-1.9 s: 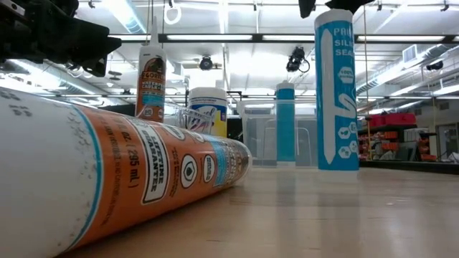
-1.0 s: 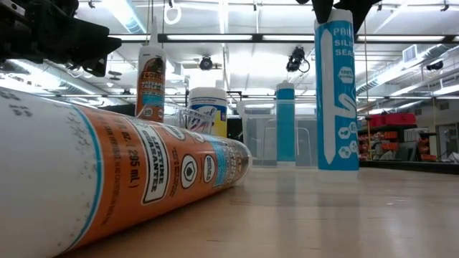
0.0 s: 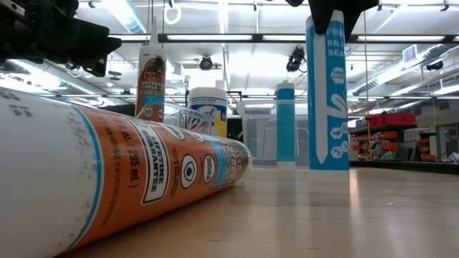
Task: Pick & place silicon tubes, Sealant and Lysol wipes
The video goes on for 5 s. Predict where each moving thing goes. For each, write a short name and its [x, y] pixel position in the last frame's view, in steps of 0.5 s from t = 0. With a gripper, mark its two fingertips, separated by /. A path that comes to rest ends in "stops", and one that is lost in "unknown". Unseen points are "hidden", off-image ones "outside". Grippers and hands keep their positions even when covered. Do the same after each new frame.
blue silicone sealant tube: [327, 96] [321, 81] [271, 37] [280, 45] [295, 78] [314, 108] [317, 119] [313, 120] stops
robot's right gripper: [322, 36]/[338, 47] [317, 27]/[331, 37] outside/[296, 2] [283, 15]/[297, 22] [291, 45]/[304, 50] [309, 77]/[323, 78] [305, 85]/[319, 86] [305, 91]/[319, 92] [303, 93]/[320, 94] [300, 80]/[322, 82] [285, 38]/[306, 49]

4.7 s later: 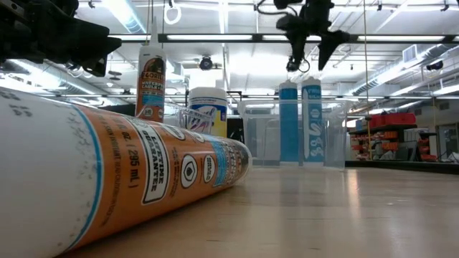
robot's left gripper: [120, 42]/[108, 33] [120, 42]/[108, 33] [120, 42]/[108, 33] [120, 42]/[108, 33] [120, 42]/[108, 33] [120, 42]/[108, 33] [118, 26]/[105, 11] [127, 9]/outside outside [110, 11]/outside [62, 95]/[65, 62]
robot's right gripper: [298, 66]/[319, 71] [275, 19]/[293, 36] outside/[269, 24] [245, 11]/[263, 53] [264, 84]/[268, 86] [267, 86]/[267, 86] [250, 83]/[250, 83] [242, 77]/[242, 77] [270, 59]/[270, 59] [274, 66]/[274, 66] [276, 72]/[276, 72]

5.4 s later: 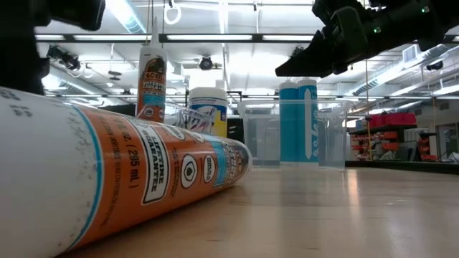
orange and white caulk tube: hidden hidden hidden [65, 120] [80, 93] [115, 76] [133, 75] [153, 69] [182, 55] [196, 42] [205, 39]
robot's left gripper: [44, 132]/[40, 101] [21, 181]/[8, 173] [22, 194]/[2, 196] [96, 151]/[90, 144] [150, 110]/[159, 102] [184, 61]/[200, 51] [189, 48]/[209, 40] [199, 27]/[221, 19] [219, 19]/[242, 12] [236, 3]/outside outside
robot's right gripper: [276, 73]/[276, 73] [276, 73]/[276, 73] [277, 74]/[277, 74] [276, 74]/[276, 74] [276, 74]/[276, 74] [275, 78]/[275, 78] [270, 61]/[270, 61] outside outside outside outside

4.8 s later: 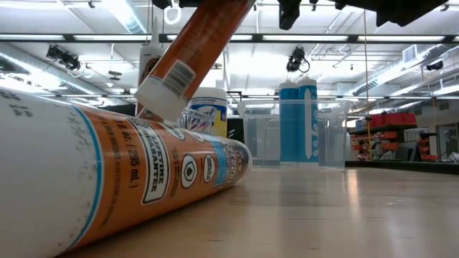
orange and white caulk tube: [202, 42] [208, 35] [220, 38] [228, 40] [229, 41] [219, 51] [214, 31] [209, 44] [196, 71] [189, 92] [187, 107]
robot's left gripper: [238, 3]/outside outside outside outside outside outside outside stops
robot's right gripper: outside outside outside outside outside outside outside outside [204, 5]/[204, 5] [192, 30]/[192, 30] [191, 48]/[191, 48]

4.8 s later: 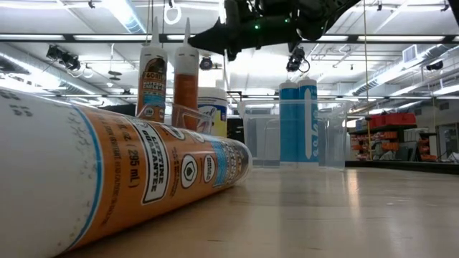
orange and white caulk tube: [186, 103] [188, 112] stops
robot's left gripper: outside outside outside outside outside outside [193, 92]/[226, 34] [151, 70]/outside [164, 138]/[227, 99] [148, 183]/[215, 160] [136, 195]/[177, 189]
robot's right gripper: [190, 40]/[190, 40] [190, 52]/[190, 52] [189, 53]/[191, 55] [199, 34]/[201, 38] outside outside outside outside outside outside outside

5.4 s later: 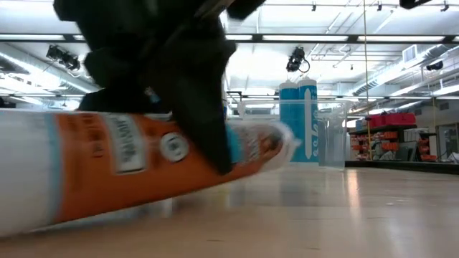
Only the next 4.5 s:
orange and white caulk tube: [132, 160] [211, 123] [245, 79] [266, 34] [294, 0] [308, 0] [322, 0] [341, 3] [351, 15] [356, 21]
robot's left gripper: [187, 181]/[221, 170] [257, 126]/[291, 109] [274, 67]/[307, 48] [280, 15]/outside outside outside outside outside outside outside
robot's right gripper: outside outside outside/[368, 4] outside outside outside outside outside outside outside

